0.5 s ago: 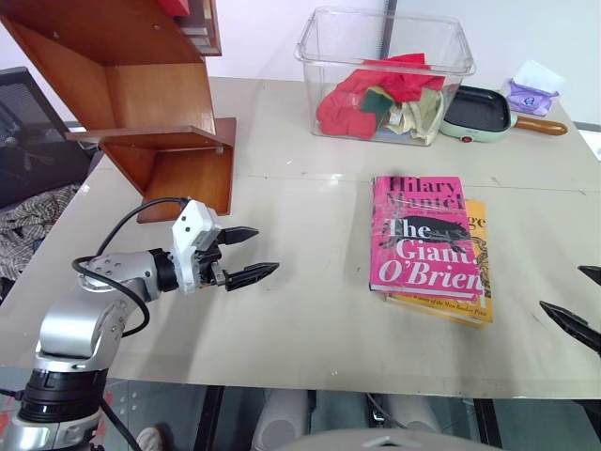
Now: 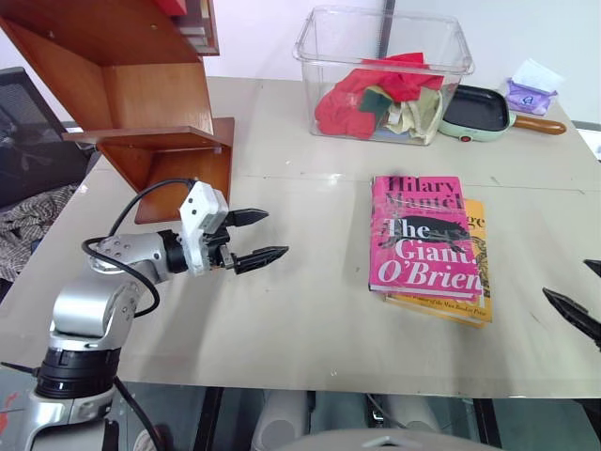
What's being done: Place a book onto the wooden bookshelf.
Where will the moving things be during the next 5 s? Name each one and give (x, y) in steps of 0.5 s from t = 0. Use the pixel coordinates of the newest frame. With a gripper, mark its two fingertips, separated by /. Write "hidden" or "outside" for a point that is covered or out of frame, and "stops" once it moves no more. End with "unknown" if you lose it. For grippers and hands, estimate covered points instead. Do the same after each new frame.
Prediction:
pink book: (424, 236) (424, 236) (424, 236) (425, 235) (428, 234) (409, 225) (347, 108) (275, 38) (158, 92) (131, 113) (131, 120)
left gripper: (269, 213)/(289, 248) (305, 221)/(313, 241) (340, 229)/(336, 234) (372, 224)/(363, 228) (395, 224)/(388, 228) (390, 216)/(386, 221) (331, 118)/(329, 125) (267, 33)/(272, 50) (158, 85)/(164, 95) (143, 101)/(150, 112) (115, 101)/(124, 132)
right gripper: (582, 260)/(542, 288) (564, 257)/(526, 295) (546, 254)/(511, 303) (544, 258)/(507, 310) (550, 261)/(508, 312) (545, 258)/(501, 308) (520, 201)/(477, 250) (467, 173)/(433, 225) (451, 160)/(422, 214) (470, 135)/(436, 199) (474, 121)/(440, 185)

